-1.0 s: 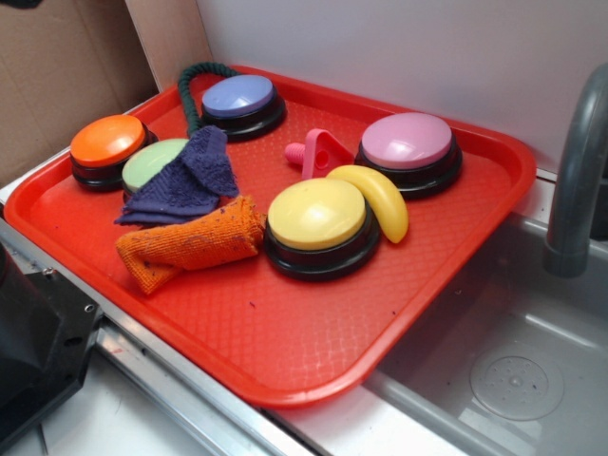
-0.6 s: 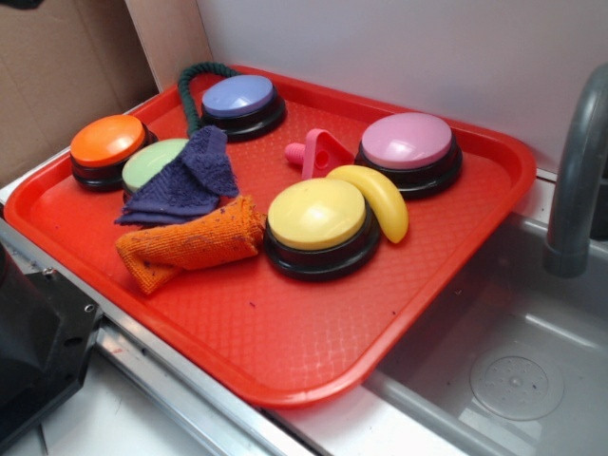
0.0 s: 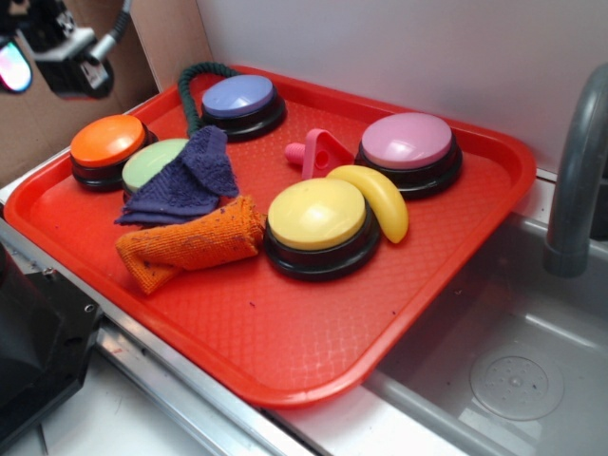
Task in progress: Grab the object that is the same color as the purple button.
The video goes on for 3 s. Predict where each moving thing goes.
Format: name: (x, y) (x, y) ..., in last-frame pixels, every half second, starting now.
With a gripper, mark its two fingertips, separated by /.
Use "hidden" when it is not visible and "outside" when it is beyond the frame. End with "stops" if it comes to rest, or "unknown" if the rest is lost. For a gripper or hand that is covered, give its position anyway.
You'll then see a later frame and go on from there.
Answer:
dark purple cloth: (183, 180) (183, 180) (183, 180) (185, 184) (194, 187) (194, 143) (195, 99)
robot's right gripper: (25, 88)/(90, 91) (72, 147)/(140, 142) (111, 190)/(176, 186) (136, 217)/(196, 207) (158, 219)/(193, 211) (159, 215)/(182, 212) (155, 107)/(180, 111)

